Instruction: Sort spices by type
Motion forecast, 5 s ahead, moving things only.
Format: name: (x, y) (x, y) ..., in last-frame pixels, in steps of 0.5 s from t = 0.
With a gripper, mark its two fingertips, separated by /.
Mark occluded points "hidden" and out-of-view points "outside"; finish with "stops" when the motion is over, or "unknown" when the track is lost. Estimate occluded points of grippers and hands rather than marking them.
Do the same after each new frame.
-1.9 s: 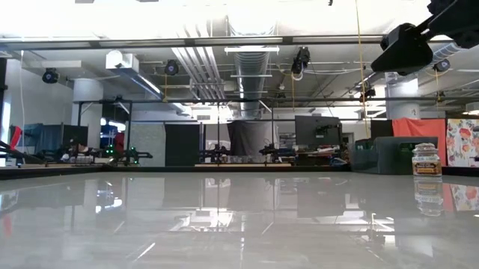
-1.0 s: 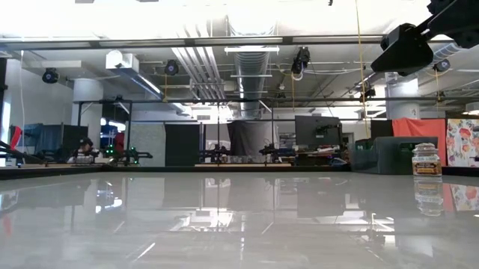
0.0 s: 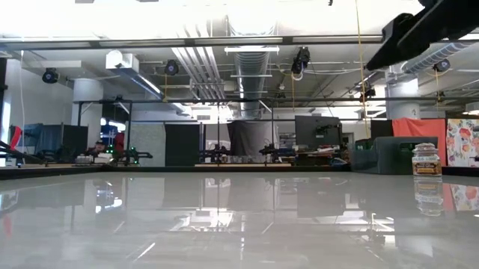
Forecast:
small glass spice jar: (427, 162) (427, 162) (427, 162) (427, 162) (400, 163) (369, 163) (324, 163) (290, 163) (285, 163) (267, 163) (238, 164)
robot's left gripper: outside outside outside (166, 59)/(176, 62) (169, 55)/(180, 58) (169, 60)/(180, 63) (180, 78)/(187, 82) (227, 92)/(229, 90) (254, 75)/(259, 72) (244, 91)/(249, 89) (241, 105)/(252, 102)
robot's right gripper: (398, 48)/(367, 67) (449, 115)/(436, 108) (458, 132)/(441, 127) (463, 150)/(454, 146) (431, 164)/(427, 162) (389, 166)/(386, 163) (341, 161)/(339, 159) (297, 154)/(295, 151) (306, 145)/(304, 142) (278, 164)/(278, 162) (248, 160)/(248, 156)

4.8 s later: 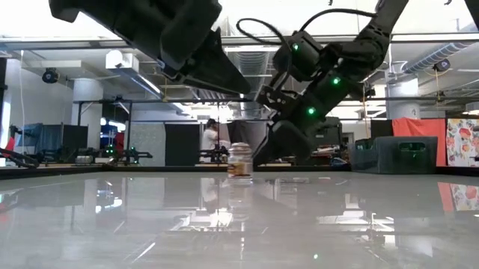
small glass spice jar: (240, 164) (235, 164) (231, 164) (231, 164) (231, 164) (231, 164) (229, 161) (219, 152) hidden hidden hidden
robot's left gripper: (240, 93)/(249, 92) (246, 117)/(251, 116) (240, 124)/(240, 120) (241, 146)/(242, 147) (238, 165)/(237, 169) (242, 159)/(241, 162) (238, 159)/(237, 161) (222, 133)/(220, 131) outside outside outside
robot's right gripper: (251, 166)/(251, 163) (274, 140)/(270, 136) (308, 117)/(297, 113) (302, 114)/(292, 110) (301, 113)/(293, 112) (303, 113)/(294, 113) (306, 113)/(297, 115) (320, 126)/(309, 125) (317, 130)/(303, 125) (294, 150)/(280, 140) (283, 146)/(269, 134)

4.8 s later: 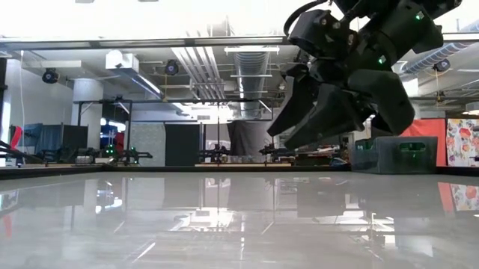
robot's right gripper: (283, 146)/(269, 134) (284, 147)/(270, 135) (284, 147)/(271, 136) (287, 150)/(274, 139) (287, 150)/(274, 139) (288, 151)/(275, 140) (290, 153)/(276, 142) stops

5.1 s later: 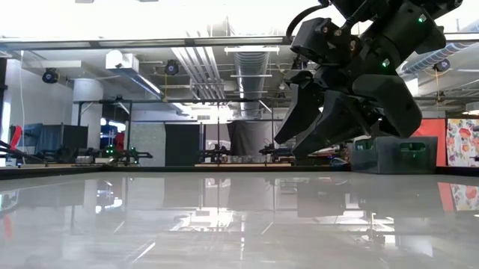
robot's left gripper: outside outside outside outside outside (136, 69)/(142, 70) (174, 109)/(177, 114) (253, 124)/(253, 124) (197, 62)/(195, 59) (168, 44)/(165, 38) (137, 59)/(133, 55)
robot's right gripper: (291, 154)/(277, 142) (292, 154)/(276, 142) (291, 154)/(277, 142) (293, 154)/(276, 142) (259, 102)/(246, 101) (231, 54)/(224, 61) (268, 84)/(263, 85) (321, 92)/(318, 94) (338, 107)/(337, 110) (359, 97)/(356, 98) (380, 81)/(377, 81)

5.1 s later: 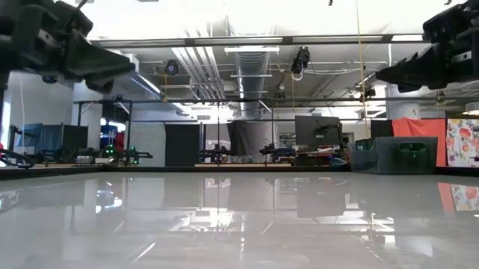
robot's left gripper: (134, 66)/(130, 62) (120, 60)/(115, 56) (117, 73)/(112, 70) (118, 80)/(113, 78) (119, 84)/(113, 81) stops

